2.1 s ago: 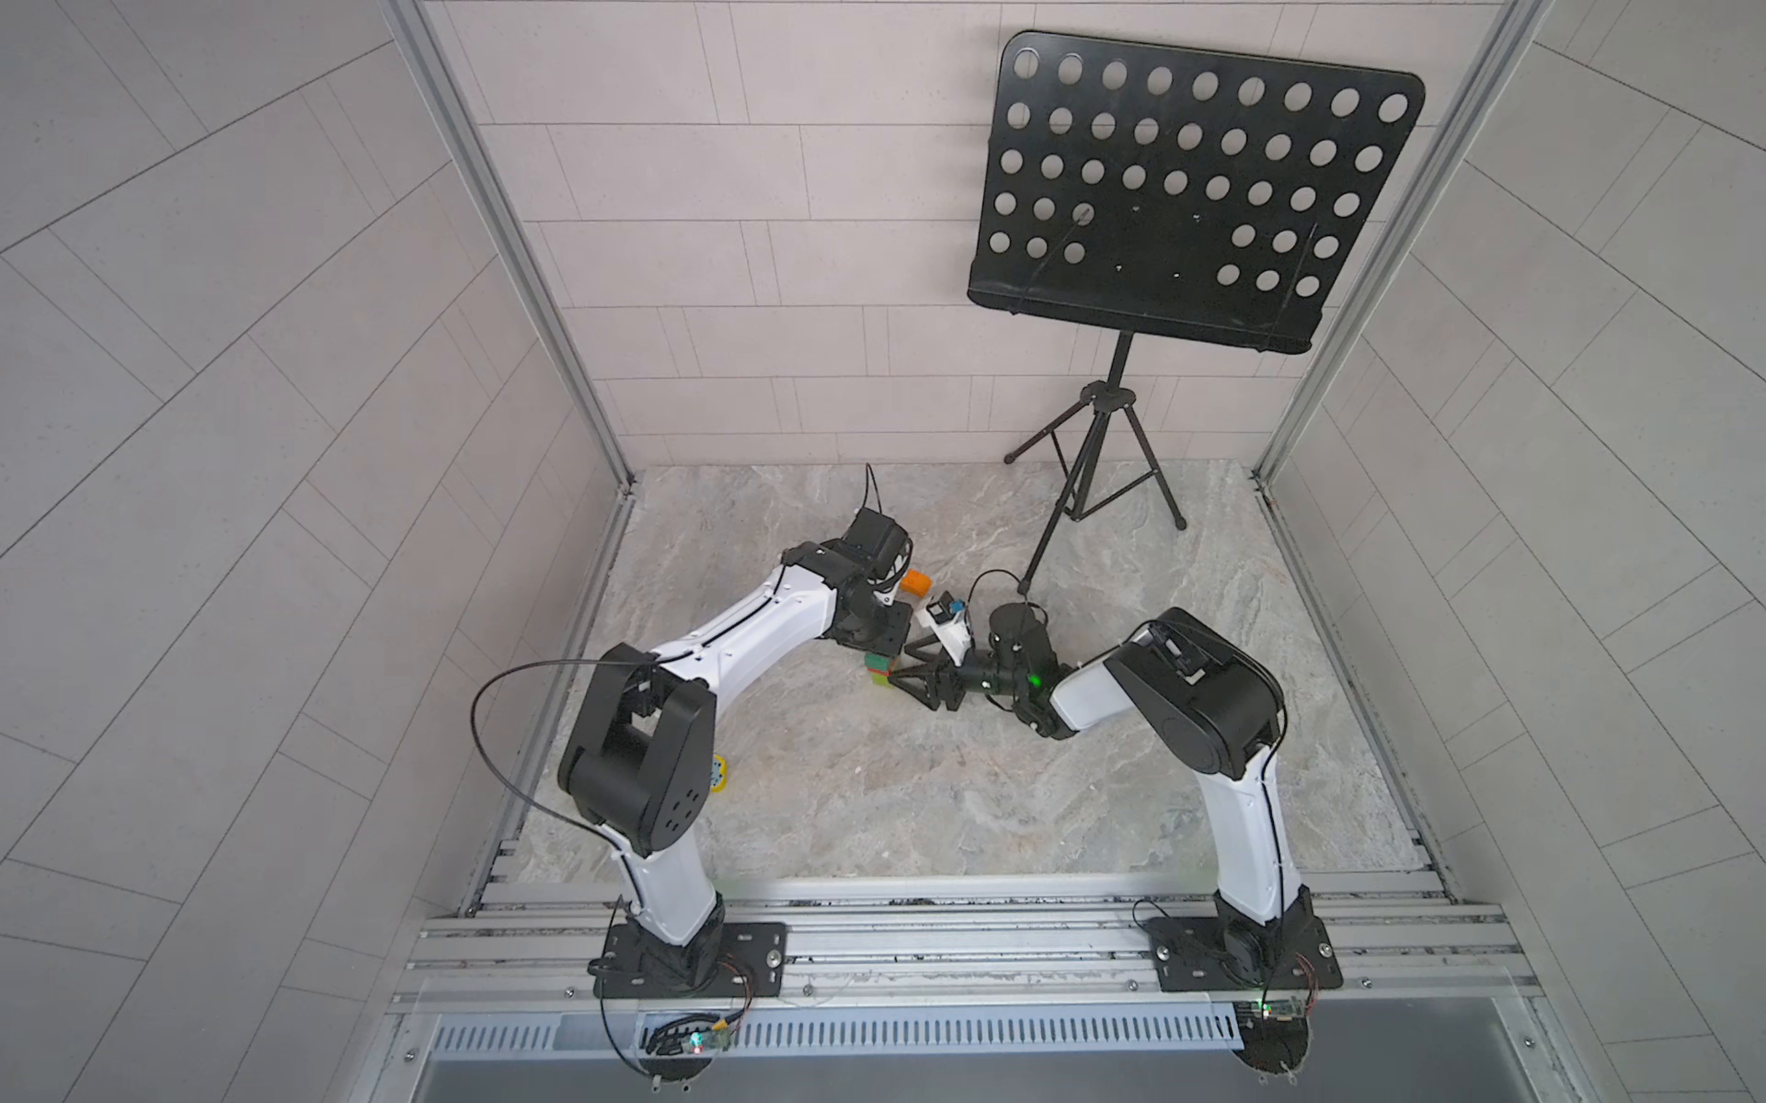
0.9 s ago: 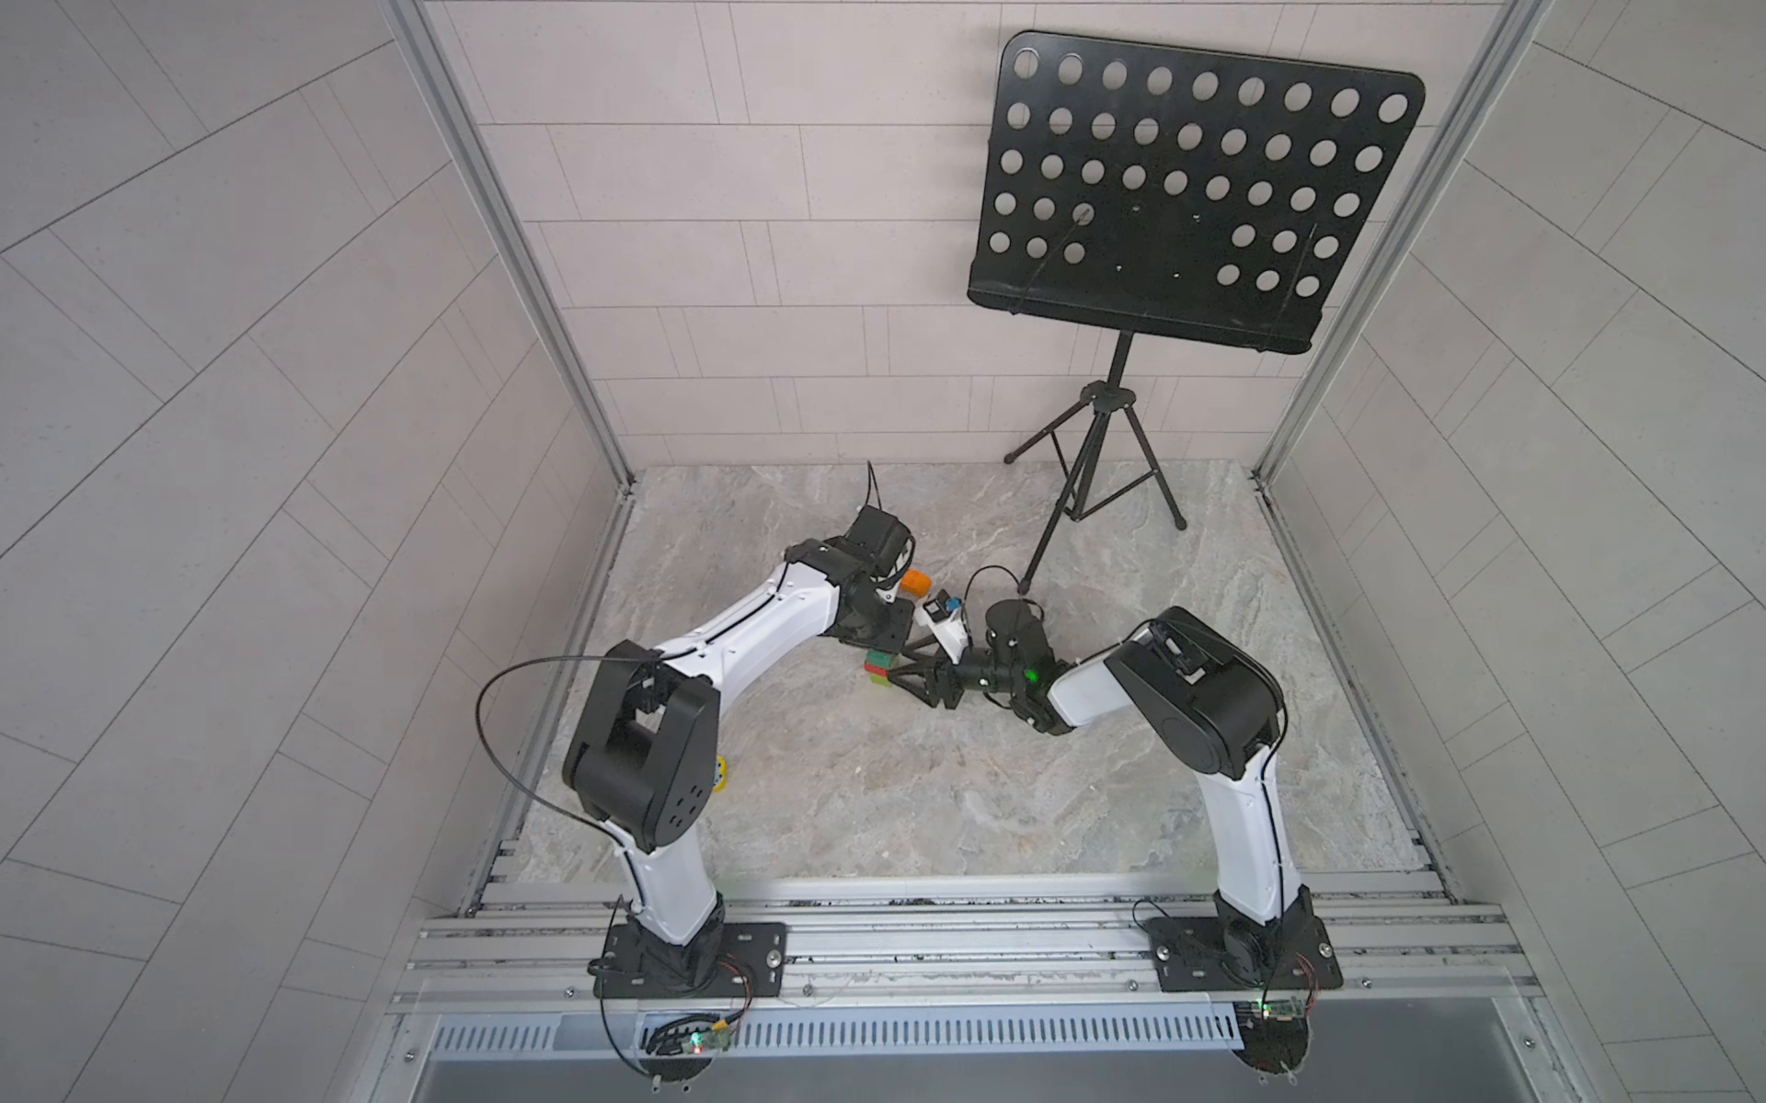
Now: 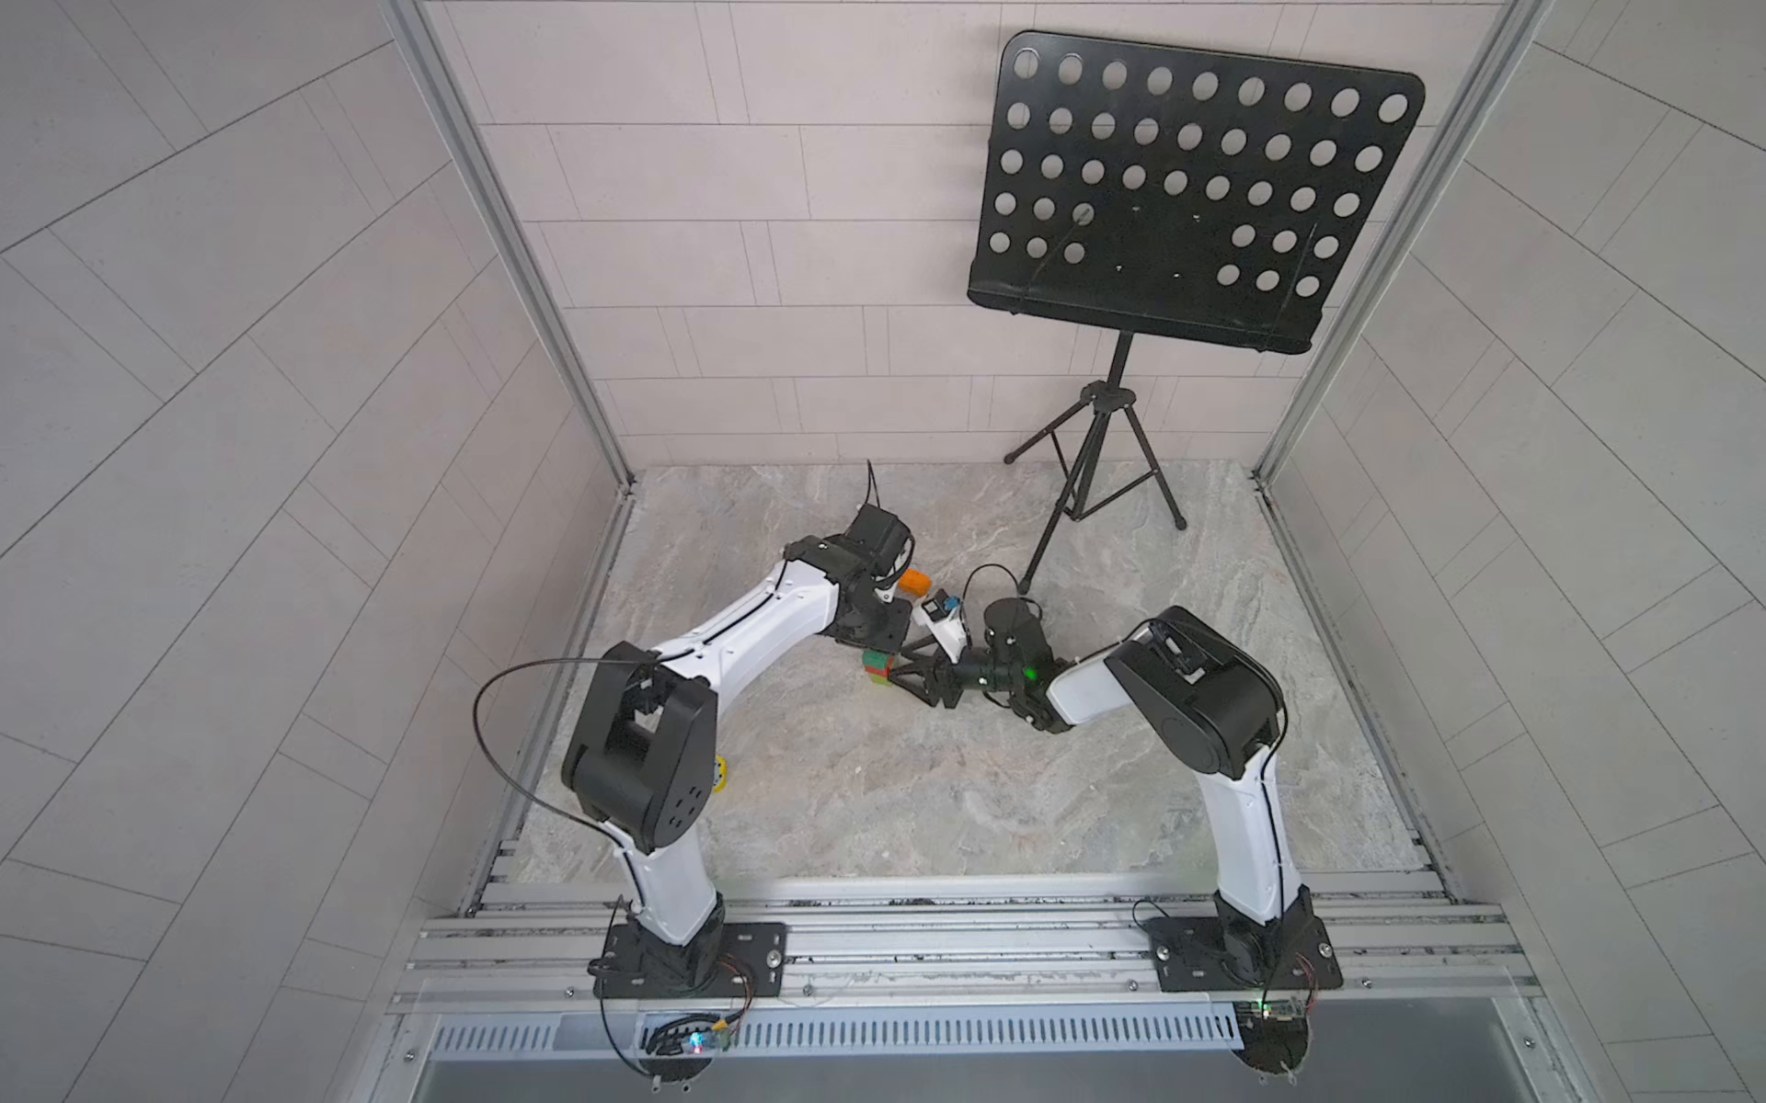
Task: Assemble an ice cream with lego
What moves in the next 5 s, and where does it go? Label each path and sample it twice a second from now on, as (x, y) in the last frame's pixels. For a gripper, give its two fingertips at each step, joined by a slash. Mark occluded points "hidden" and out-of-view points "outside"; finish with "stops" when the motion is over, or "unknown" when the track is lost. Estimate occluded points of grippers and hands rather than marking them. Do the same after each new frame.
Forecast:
left gripper: (864, 648)/(897, 654) (864, 647)/(897, 652) (865, 646)/(898, 651) (869, 647)/(902, 652) (869, 645)/(902, 649) (868, 647)/(901, 651) (868, 656)/(901, 660) (871, 663)/(904, 666) (872, 666)/(905, 670) (869, 671)/(906, 677) (860, 684)/(907, 691)

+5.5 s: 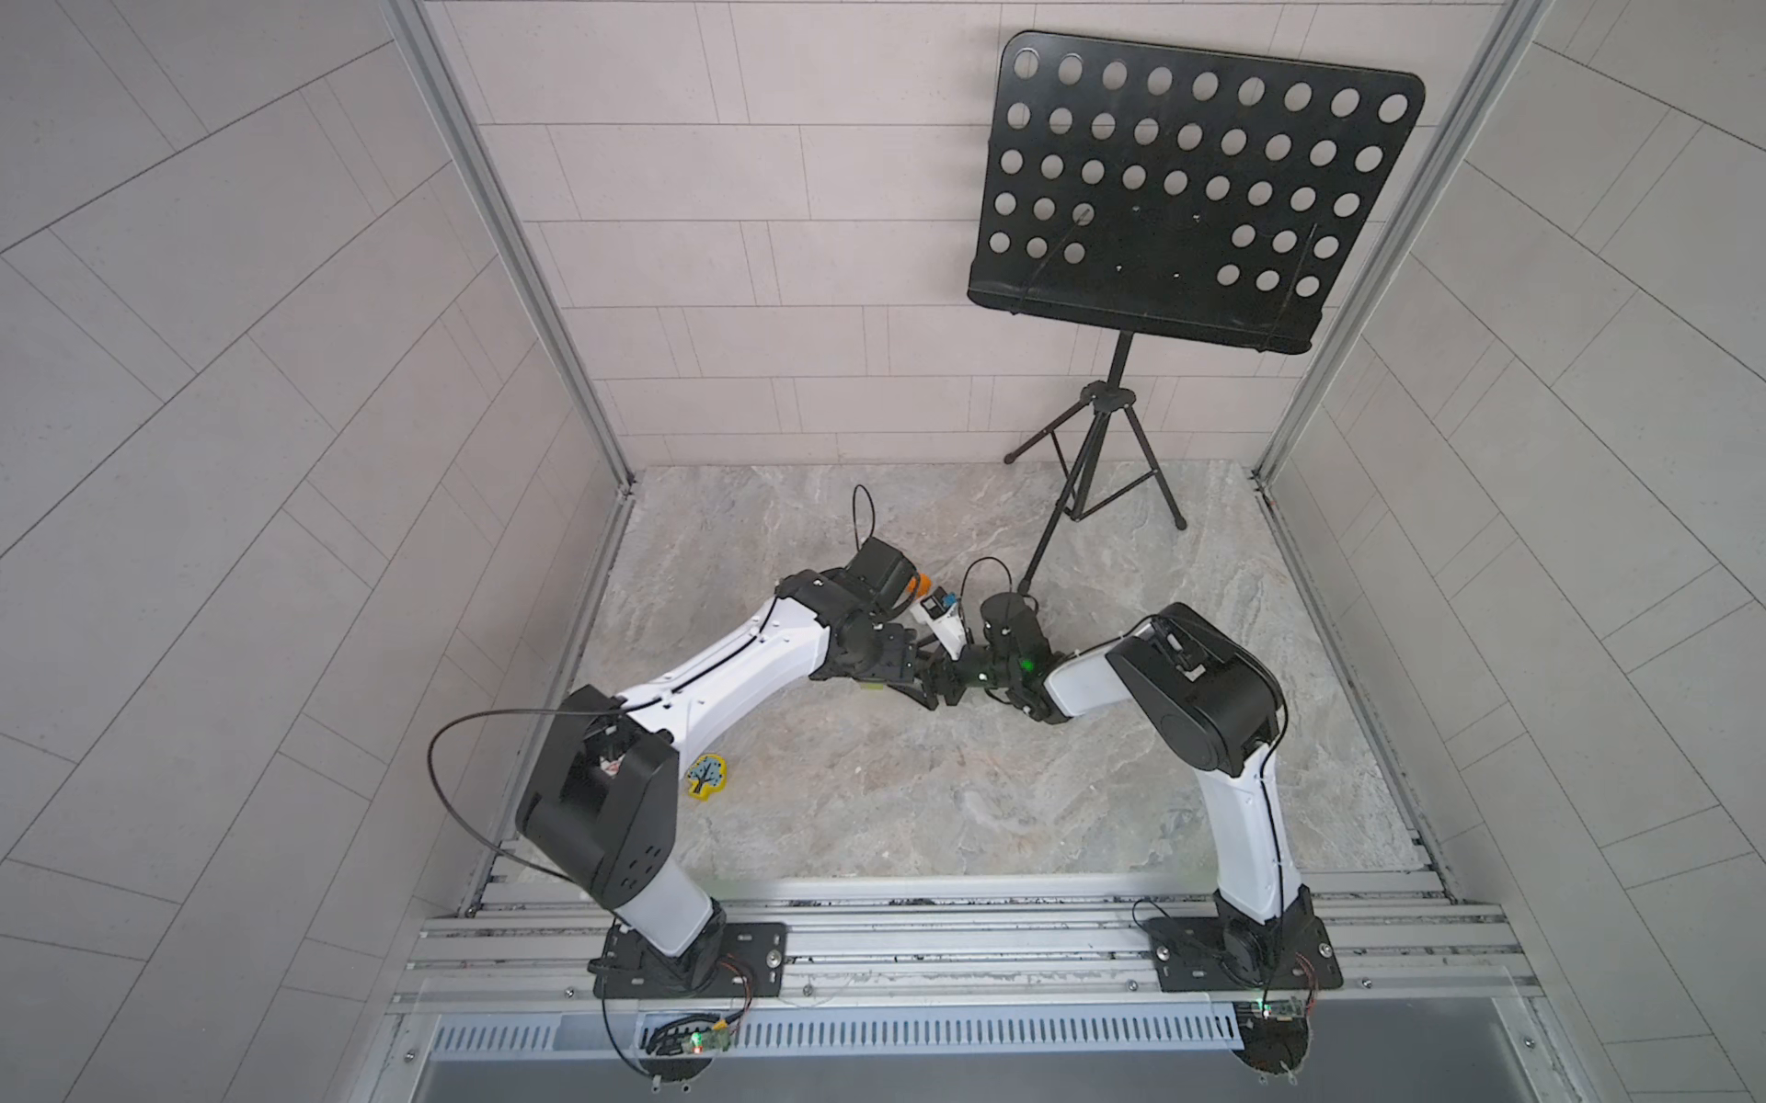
orange lego brick: (908, 579) (908, 579) (908, 579) hidden hidden hidden hidden hidden (996, 695) hidden hidden
left gripper: (858, 676)/(905, 684) (811, 662)/(800, 607) (792, 687)/(775, 634) (792, 687)/(773, 634) (798, 687)/(778, 634) (800, 689)/(784, 634) (811, 689)/(798, 631) (822, 689)/(813, 628) (862, 694)/(875, 649) (949, 706)/(1008, 708) (968, 701)/(1028, 710)
right gripper: (897, 684)/(913, 656) (924, 612)/(946, 593) (894, 607)/(908, 574) (894, 598)/(905, 571) (903, 599)/(913, 573) (993, 654)/(1029, 651) (1032, 650)/(1062, 635) (1070, 647)/(1095, 619) (1106, 651)/(1129, 616) (1139, 667)/(1163, 634) (1139, 670)/(1164, 637)

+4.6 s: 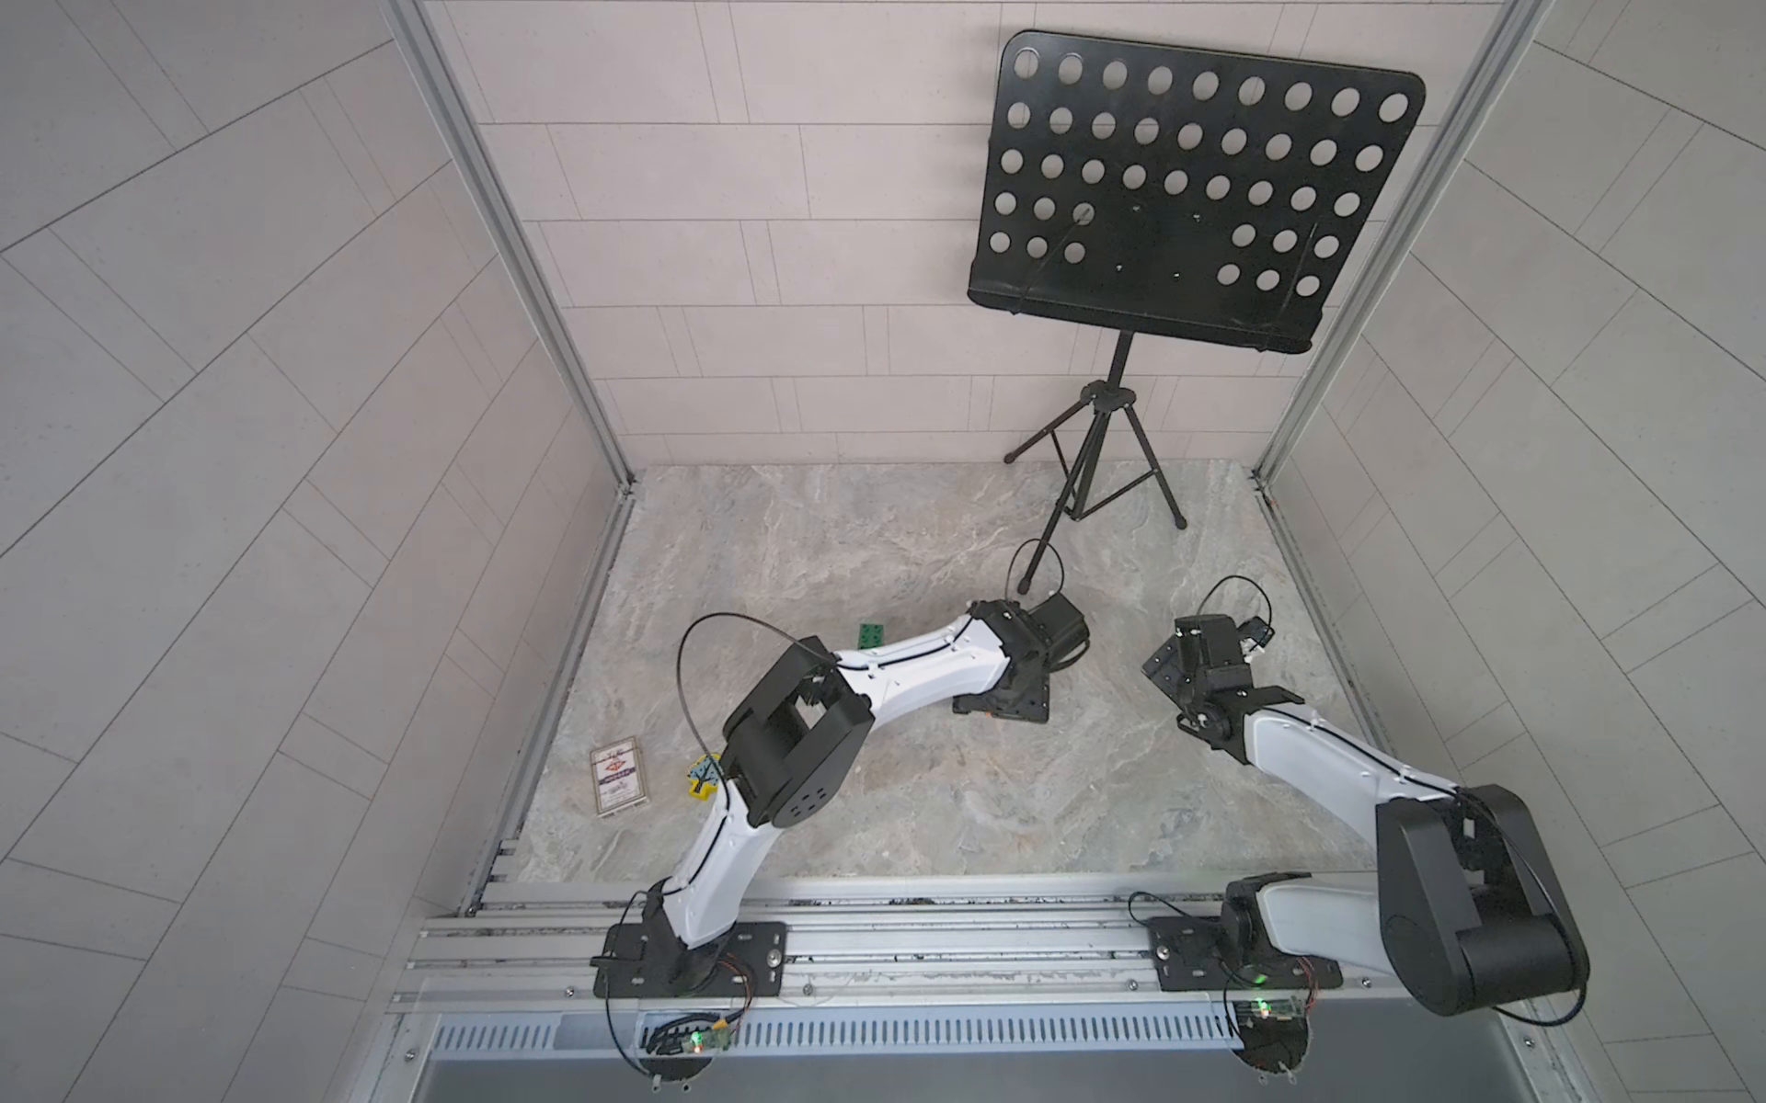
orange lego brick: hidden hidden (993, 684) (889, 615) (871, 632) stops
left gripper: (966, 709)/(1035, 720) (968, 699)/(1026, 707) (971, 689)/(1017, 695) (870, 615)/(909, 618) (853, 632)/(890, 635) (847, 648)/(883, 651) stops
right gripper: (1145, 670)/(1170, 637) (1138, 670)/(1162, 637) (1130, 670)/(1155, 637) (1007, 640)/(1026, 617) (946, 661)/(966, 637) (908, 678)/(927, 654) stops

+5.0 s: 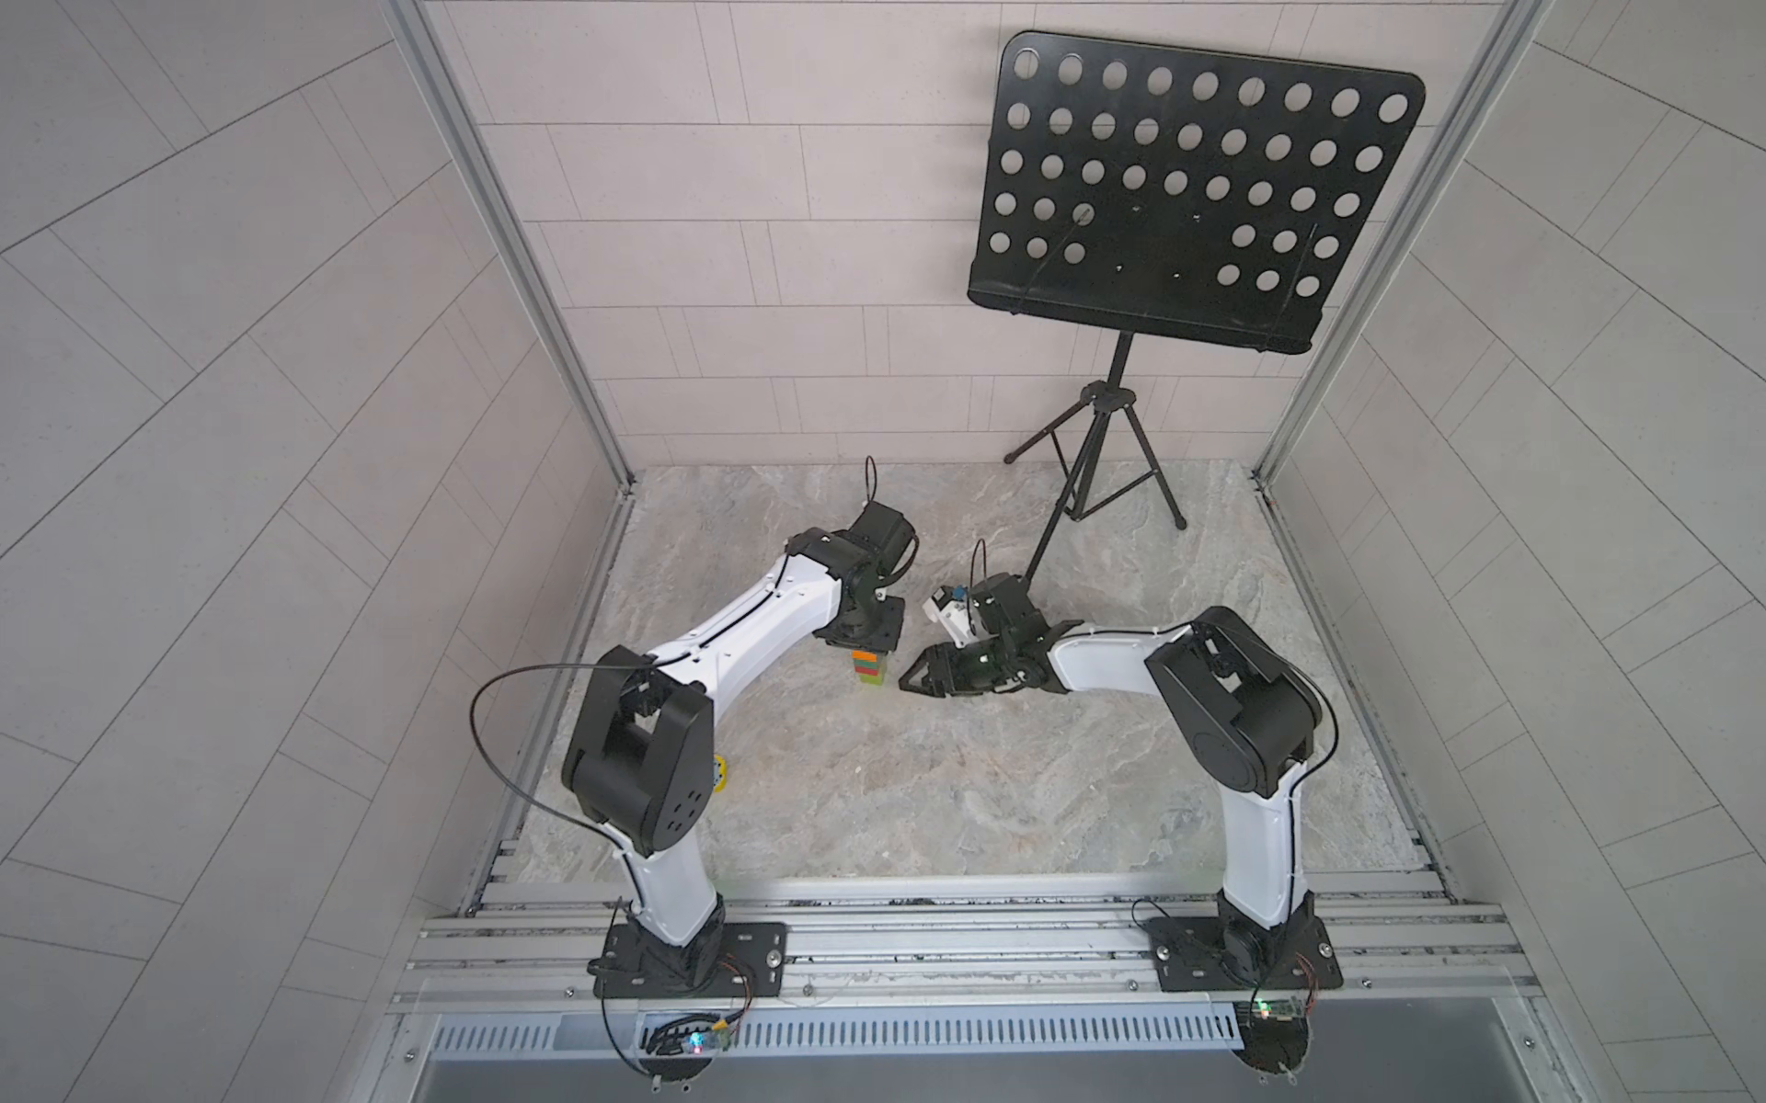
orange lego brick: (866, 645) (869, 640) (869, 640) (872, 642) (869, 642) (872, 637) (873, 633) (874, 629) (885, 624) (929, 643) (980, 670)
red lego brick: (869, 665) (869, 662) (869, 662) (872, 662) (869, 662) (872, 662) (872, 660) (872, 658) (884, 655) (931, 671) (985, 696)
lime green lego cone: (872, 676) (875, 673) (875, 673) (875, 673) (872, 673) (875, 673) (878, 671) (881, 669) (893, 667) (946, 691) (1008, 724)
left gripper: (850, 645)/(886, 651) (852, 640)/(888, 646) (853, 640)/(888, 645) (853, 642)/(891, 648) (836, 654)/(900, 659) (844, 673)/(844, 612) (832, 684)/(828, 623) (819, 696)/(813, 633) (813, 703)/(803, 640) stops
right gripper: (900, 684)/(919, 659) (900, 684)/(919, 659) (907, 638)/(921, 610) (908, 642)/(924, 617) (916, 654)/(935, 634) (888, 687)/(911, 654) (880, 681)/(904, 652) (871, 676)/(898, 651) (878, 673)/(904, 652) (931, 695)/(968, 673) (992, 725)/(1047, 700)

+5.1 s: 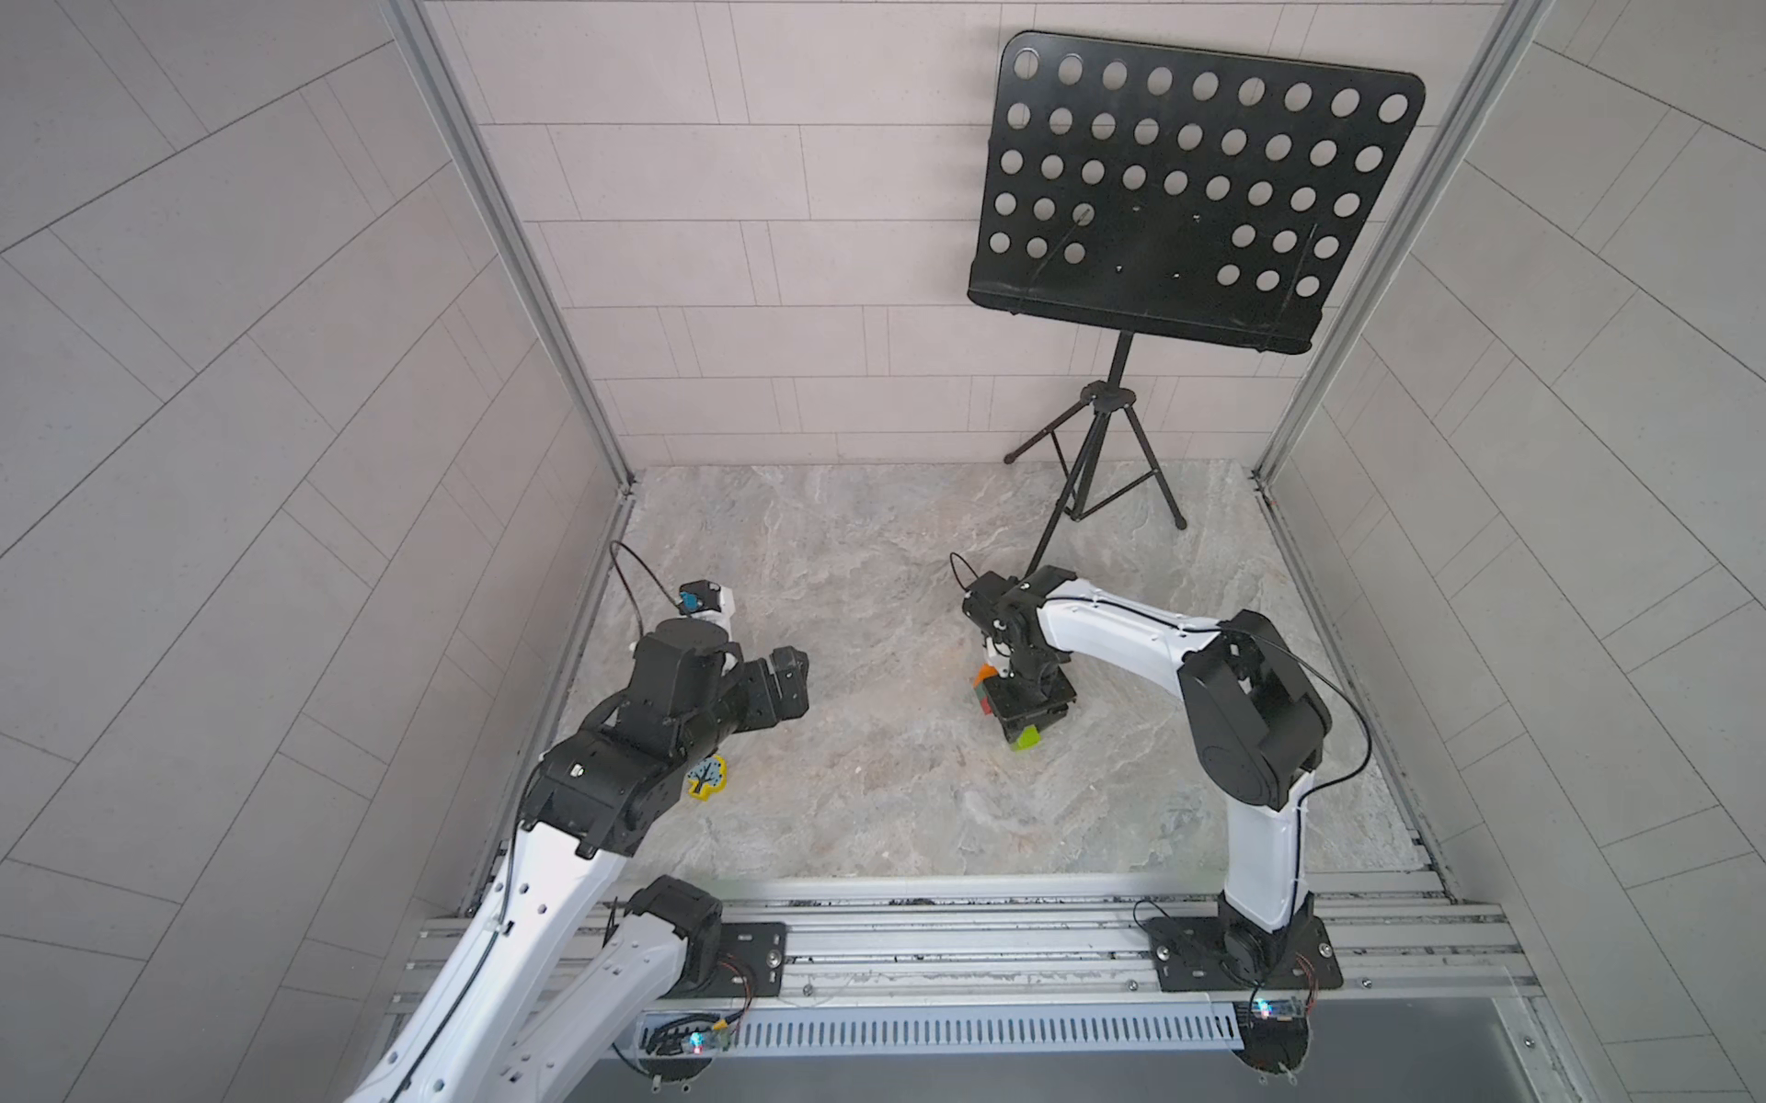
left gripper: (803, 714)/(800, 651) (806, 711)/(800, 648) (806, 698)/(795, 637) (800, 587)/(775, 538) (707, 630)/(754, 584) (640, 659)/(744, 622) (666, 638)/(765, 623) (668, 631)/(767, 618) (668, 631)/(767, 620) (651, 676)/(751, 648) (668, 629)/(767, 612)
right gripper: (1004, 731)/(1062, 706) (980, 728)/(1043, 706) (1004, 698)/(1021, 678) (1140, 579)/(1156, 543) (1144, 627)/(1158, 591) (1143, 668)/(1153, 631) (1133, 670)/(1139, 628) (1139, 657)/(1145, 616) (1137, 659)/(1145, 618) (1140, 692)/(1148, 645) (1140, 656)/(1148, 615)

